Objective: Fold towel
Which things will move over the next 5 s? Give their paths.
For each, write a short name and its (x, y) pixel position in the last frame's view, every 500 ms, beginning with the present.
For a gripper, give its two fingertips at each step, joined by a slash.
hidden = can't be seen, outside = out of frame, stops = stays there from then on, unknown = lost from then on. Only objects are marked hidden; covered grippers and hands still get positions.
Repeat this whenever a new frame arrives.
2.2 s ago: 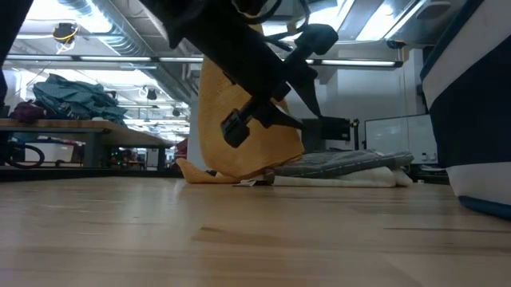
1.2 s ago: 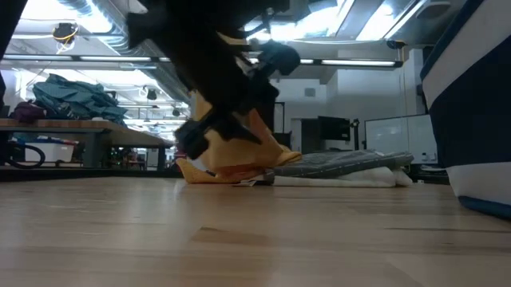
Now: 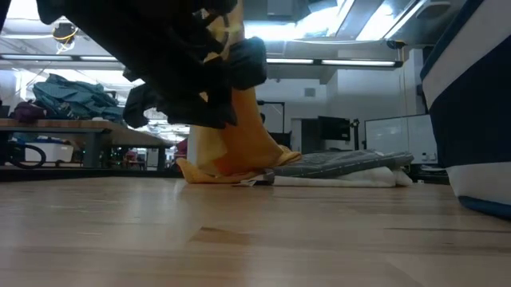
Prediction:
yellow towel: (232, 110) (230, 109) (231, 112) (234, 116) (235, 119) (237, 123) (237, 127) (236, 130) (235, 133) (234, 136) (232, 137)
robot's left gripper: (226, 125)/(235, 122) (186, 169)/(189, 170) (210, 172)/(233, 168) (250, 148)/(273, 136) (265, 137)/(286, 121) (263, 135)/(285, 119) (262, 136)/(282, 124) (277, 134)/(294, 119) (263, 144)/(283, 132) (262, 160)/(282, 149) (241, 179)/(264, 169)
robot's right gripper: outside outside outside outside outside (279, 24)/(279, 24) (263, 26)/(263, 26) (260, 32)/(260, 32) (258, 32)/(259, 32) (251, 27)/(252, 27) (249, 25)/(250, 26)

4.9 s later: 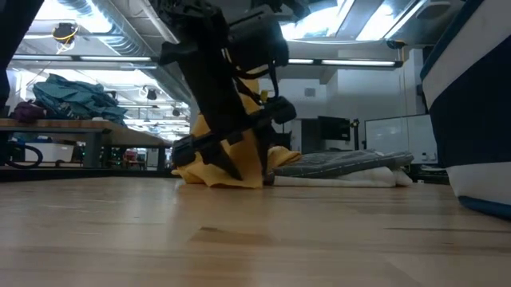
yellow towel: (232, 137) (231, 139) (230, 139) (229, 135) (225, 120) (201, 105) (190, 92) (180, 81) (178, 78) (171, 86) (163, 87)
robot's left gripper: (243, 178)/(265, 168) (231, 185)/(255, 179) (224, 191)/(247, 189) (214, 195)/(219, 195) (201, 166)/(201, 166) (126, 52)/(126, 52) (124, 21)/(124, 21) outside outside outside outside
robot's right gripper: (249, 25)/(250, 26) (249, 26)/(250, 27) (248, 26)/(249, 26) (248, 26)/(249, 27) (248, 26)/(248, 26) outside outside outside outside outside outside

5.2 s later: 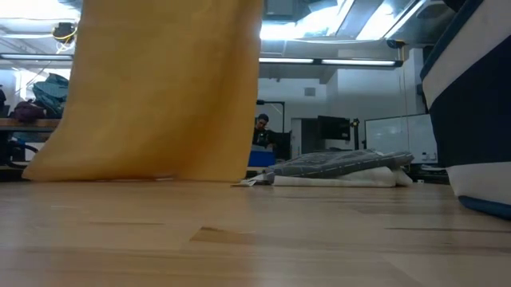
yellow towel: (160, 88) (166, 88) (171, 89) (165, 88) (164, 86) (196, 83) (168, 84) (176, 83) (220, 81) (210, 82) (242, 94)

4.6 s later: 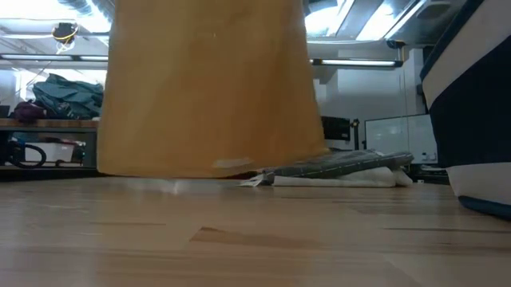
yellow towel: (208, 82) (251, 97) (219, 99) (187, 100) (174, 102) (174, 106) (175, 110) (175, 112) (172, 111) (166, 110) (161, 108)
robot's right gripper: outside outside outside outside outside outside outside (277, 5)/(277, 6) (275, 18)/(276, 19) stops

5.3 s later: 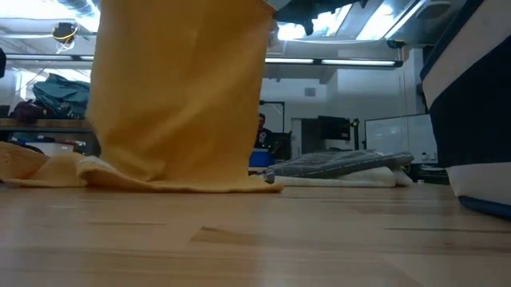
yellow towel: (164, 108) (157, 109) (160, 113) (167, 116) (166, 119) (132, 138) (113, 139) (109, 140) stops
robot's left gripper: outside outside (105, 4)/(105, 4) outside outside (102, 1)/(102, 1) (108, 5)/(108, 5) stops
robot's right gripper: (274, 18)/(274, 19) (275, 18)/(275, 19) (264, 40)/(264, 41) (272, 37)/(272, 37) (276, 34)/(276, 35) (276, 49)/(276, 50) (244, 66)/(244, 67) (212, 88)/(213, 88) (199, 67)/(200, 68) (191, 62)/(202, 68) (154, 103)/(163, 101)

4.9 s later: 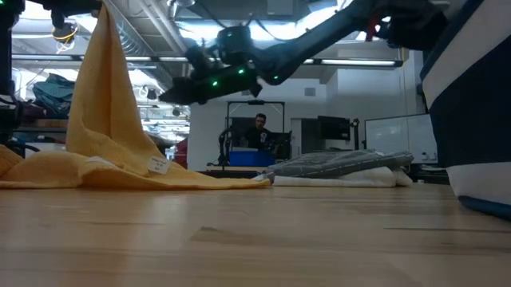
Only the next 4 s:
yellow towel: (108, 140) (108, 136) (106, 132) (105, 129) (106, 126) (102, 124) (99, 122) (94, 124) (95, 124)
robot's left gripper: (109, 4)/(109, 4) outside outside outside outside outside outside outside outside
robot's right gripper: (160, 96)/(170, 95) (155, 135)/(164, 130) (153, 141)/(163, 138) (115, 90)/(130, 94) (107, 76)/(126, 80) (119, 78)/(138, 83) (121, 89)/(141, 93) (127, 122)/(146, 124) (130, 135)/(144, 137)

